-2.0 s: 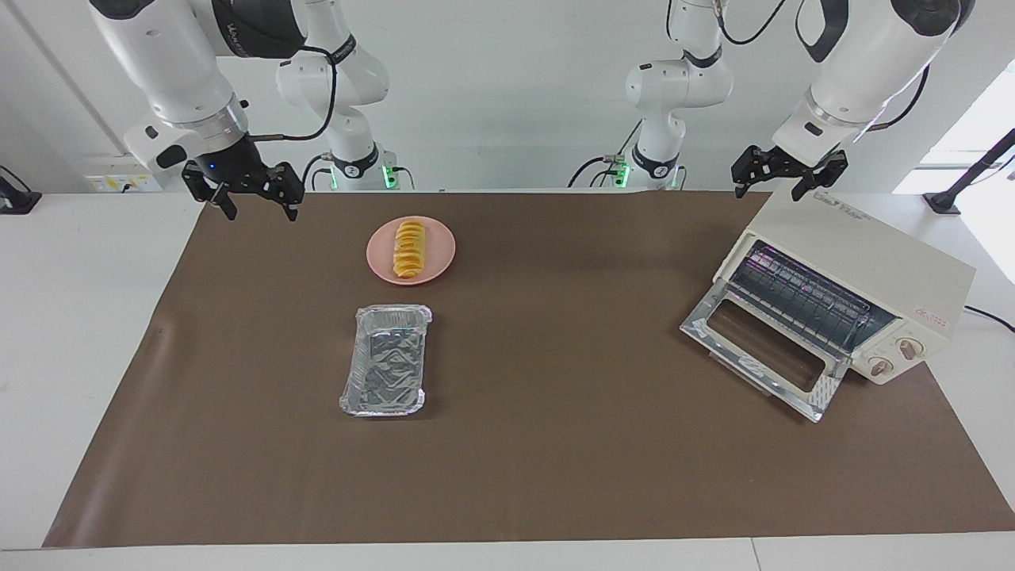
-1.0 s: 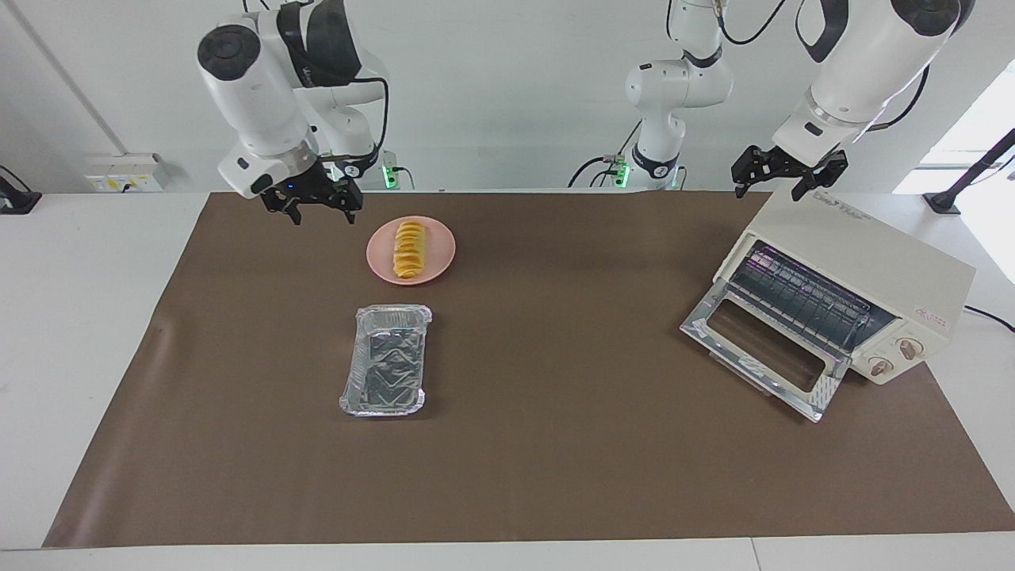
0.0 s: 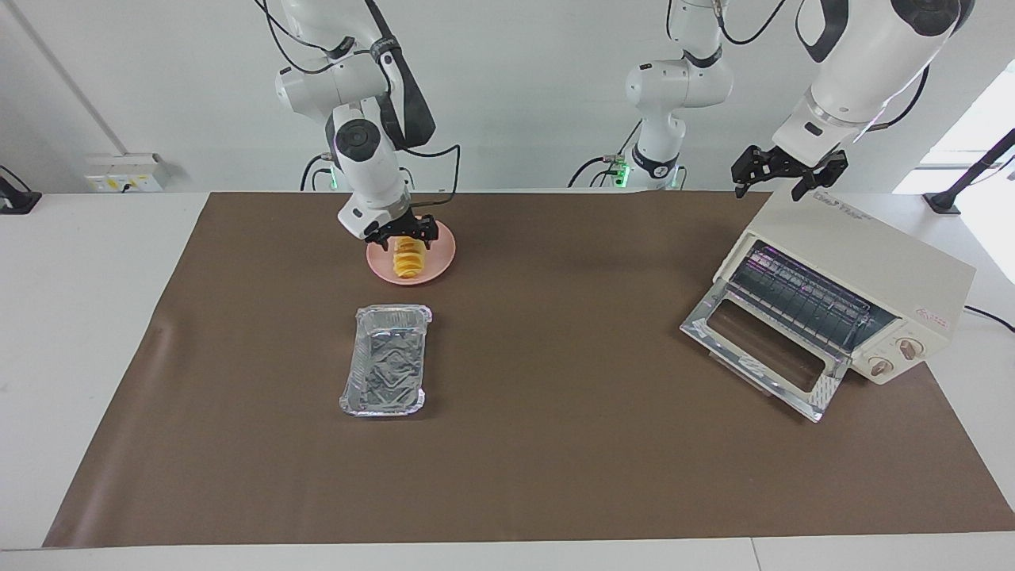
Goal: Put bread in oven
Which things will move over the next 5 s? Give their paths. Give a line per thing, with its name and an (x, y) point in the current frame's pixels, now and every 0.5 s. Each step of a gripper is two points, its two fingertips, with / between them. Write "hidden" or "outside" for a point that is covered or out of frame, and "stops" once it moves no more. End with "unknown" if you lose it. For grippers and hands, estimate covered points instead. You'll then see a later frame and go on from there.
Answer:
ridged yellow bread loaf: (409, 249) (409, 249) (409, 249) (397, 245) (382, 309) (391, 344) (395, 358) (398, 363) (398, 363) (398, 363) (406, 370)
robot's right gripper: (388, 248)/(427, 247) (395, 253)/(426, 253) (407, 252)/(413, 252) (382, 246)/(386, 246) (379, 313)/(383, 312) (387, 356)/(392, 355) (389, 363)/(395, 362) (349, 362)/(390, 359) (331, 355)/(373, 355) (351, 353)/(370, 354) (365, 356)/(366, 356)

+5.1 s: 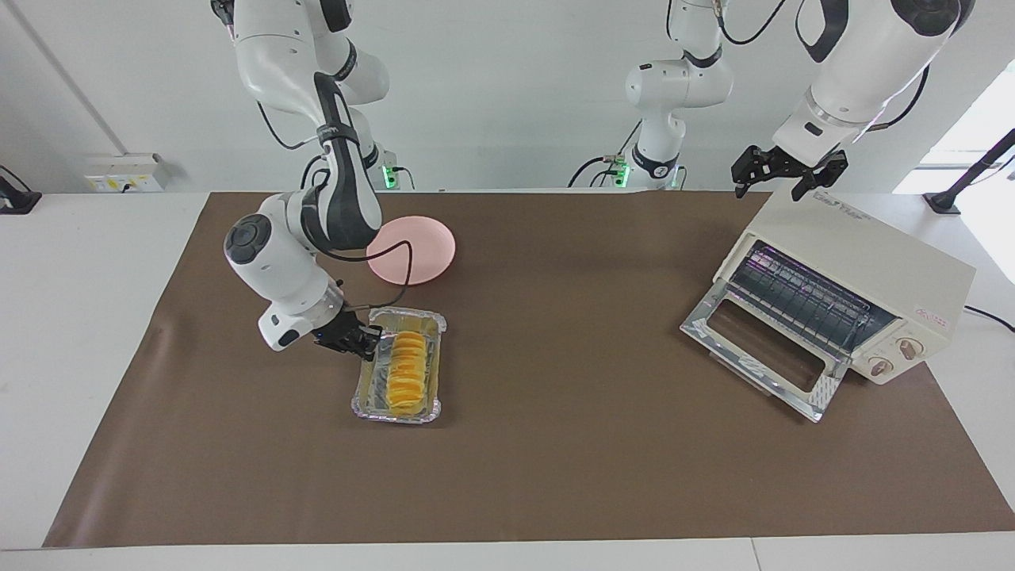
ridged yellow bread loaf: (408, 371) (533, 334) (564, 350) (564, 355) (563, 355) (563, 355) (563, 355) (563, 355) (563, 355) (584, 349) (708, 348)
aluminium foil tray: (400, 365) (532, 329) (566, 345) (565, 351) (563, 351) (563, 351) (563, 351) (563, 351) (563, 351) (587, 346) (709, 342)
robot's left gripper: (743, 194)/(795, 196) (743, 194)/(795, 196) (743, 194)/(795, 196) (742, 194)/(794, 196) (716, 201)/(770, 204) (603, 267)/(656, 271) (517, 322)/(565, 324) (507, 338)/(551, 338) (515, 338)/(530, 337) (538, 329)/(539, 329) (660, 331)/(661, 330)
robot's right gripper: (369, 357)/(369, 357) (488, 328)/(489, 328) (531, 344)/(532, 344) (516, 350)/(534, 347) (400, 338)/(453, 332) (287, 263)/(344, 257) (241, 232)/(298, 230) (213, 230)/(269, 232) stops

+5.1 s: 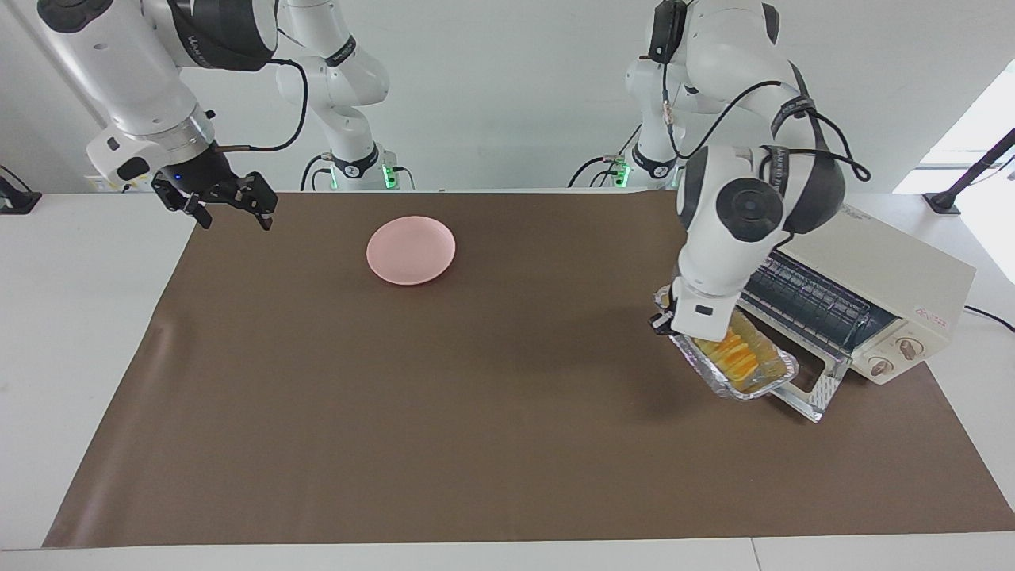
ridged yellow bread loaf: (725, 347) (775, 328) (791, 313) (800, 302) stops
aluminium foil tray: (726, 341) (778, 325) (793, 312) (802, 302) stops
robot's left gripper: (677, 330)/(678, 330) (732, 324)/(733, 323) (764, 316)/(764, 316) (770, 305)/(770, 305) (769, 306)/(770, 305) (769, 303)/(770, 302) (768, 309)/(781, 296) (768, 328)/(801, 296) (782, 324)/(825, 301) (783, 262)/(835, 253) (782, 209)/(834, 208)

